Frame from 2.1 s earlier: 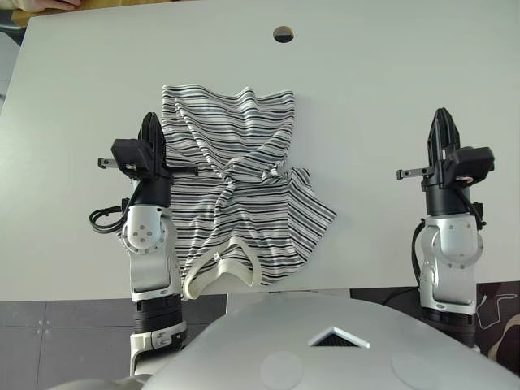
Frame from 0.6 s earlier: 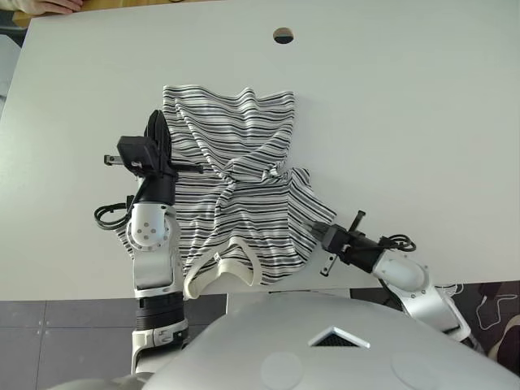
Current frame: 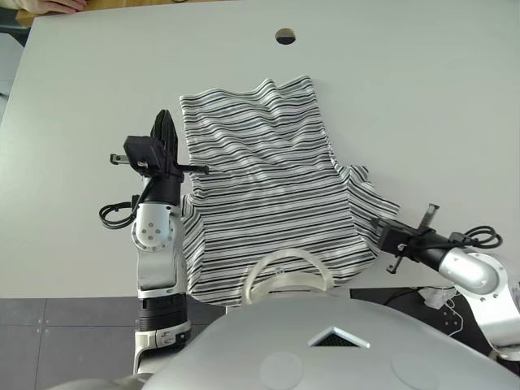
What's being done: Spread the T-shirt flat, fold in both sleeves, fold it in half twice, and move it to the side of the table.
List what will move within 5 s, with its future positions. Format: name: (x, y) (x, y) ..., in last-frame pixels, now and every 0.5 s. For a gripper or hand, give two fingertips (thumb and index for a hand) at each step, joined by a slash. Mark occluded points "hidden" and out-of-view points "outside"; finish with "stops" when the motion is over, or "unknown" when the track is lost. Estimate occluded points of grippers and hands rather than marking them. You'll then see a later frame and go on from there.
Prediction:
black and white striped T-shirt: (275, 197) (275, 197) (275, 197) (284, 190) (293, 184) (301, 179) (302, 178) stops
left gripper: (162, 110)/(167, 110) (162, 108)/(167, 108) (171, 106)/(175, 106) (182, 120)/(189, 122) (192, 135)/(203, 139) (201, 150)/(214, 157) (204, 170)/(214, 176) (208, 190)/(214, 194) (213, 201)/(217, 205) (219, 176)/(229, 182) (226, 151)/(241, 159)
right gripper: (370, 222)/(374, 218) (380, 112)/(384, 109) (307, 116)/(310, 113) outside outside outside outside outside (462, 16)/(472, 16) (438, 97)/(452, 94) (415, 177)/(433, 173)
human hand: (76, 11)/(84, 8) (71, 11)/(79, 8) (70, 7)/(78, 5) (68, 6)/(77, 3) (66, 4)/(75, 1) (66, 3)/(74, 0) (69, 4)/(77, 1) (72, 6)/(79, 2) (74, 7)/(81, 3) stops

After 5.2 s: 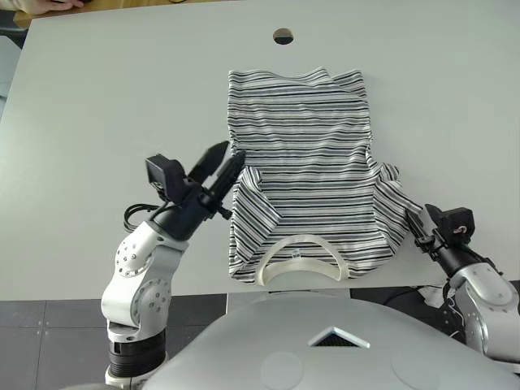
black and white striped T-shirt: (305, 176) (305, 176) (298, 175) (298, 175) (298, 175) (298, 175) (298, 175) (296, 171) (296, 154) (295, 137) (295, 129)
left gripper: (228, 141)/(245, 150) (195, 119)/(203, 122) (201, 133)/(206, 135) (209, 177)/(211, 188) (217, 221)/(217, 242) (234, 236)/(232, 256) (248, 244)/(245, 258) (245, 240)/(244, 244) (247, 178)/(247, 183) (249, 115)/(251, 121) (259, 109)/(261, 114)
right gripper: (405, 210)/(426, 204) (407, 209)/(412, 206) (330, 213)/(334, 209) (350, 231)/(355, 214) (370, 250)/(375, 219) (361, 257)/(362, 231) (350, 258)/(348, 242) (359, 238)/(357, 232) (359, 184)/(362, 176) (359, 130)/(366, 120) (357, 109)/(364, 99)

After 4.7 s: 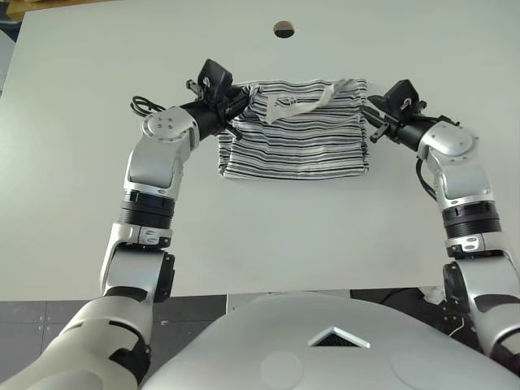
black and white striped T-shirt: (295, 130) (295, 129) (295, 127) (297, 142) (301, 180) (303, 195) (303, 195) (303, 195) (305, 194) (308, 181) (309, 168)
left gripper: (250, 90)/(253, 97) (264, 121)/(266, 126) (278, 151)/(280, 155) (280, 168)/(281, 170) (262, 162)/(263, 165) (242, 154)/(245, 161) (223, 203)/(223, 221) (239, 200)/(236, 223) (259, 215)/(250, 239) (262, 194)/(257, 208) (264, 171)/(263, 177)
right gripper: (359, 109)/(367, 97) (356, 109)/(362, 100) (352, 109)/(356, 103) (341, 141)/(343, 137) (317, 222)/(319, 218) (330, 231)/(331, 223) (371, 275)/(366, 255) (349, 253)/(336, 231) (343, 254)/(333, 245) (352, 218)/(345, 209) (357, 181)/(353, 173)

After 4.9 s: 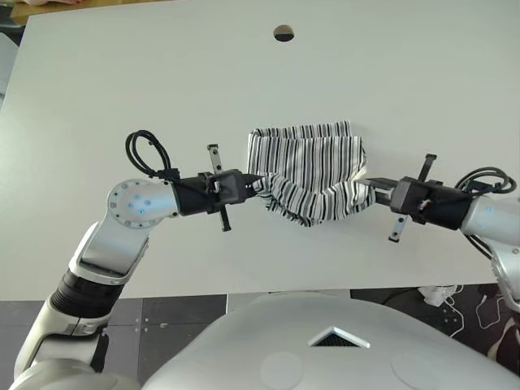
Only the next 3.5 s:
black and white striped T-shirt: (310, 171) (303, 156) (302, 147) (308, 135) (314, 135) (343, 137) (381, 142) (456, 163)
left gripper: (264, 176)/(262, 183) (265, 149)/(266, 154) (267, 110)/(269, 115) (221, 90)/(229, 93) (186, 76)/(191, 77) (188, 81)/(192, 82) (187, 86)/(192, 87) (180, 96)/(185, 96)
right gripper: (360, 189)/(355, 180) (345, 149)/(344, 141) (342, 136)/(347, 124) (358, 104)/(368, 97) (323, 97)/(327, 92) (339, 112)/(342, 107) (375, 110)/(378, 106) (495, 42)/(496, 40)

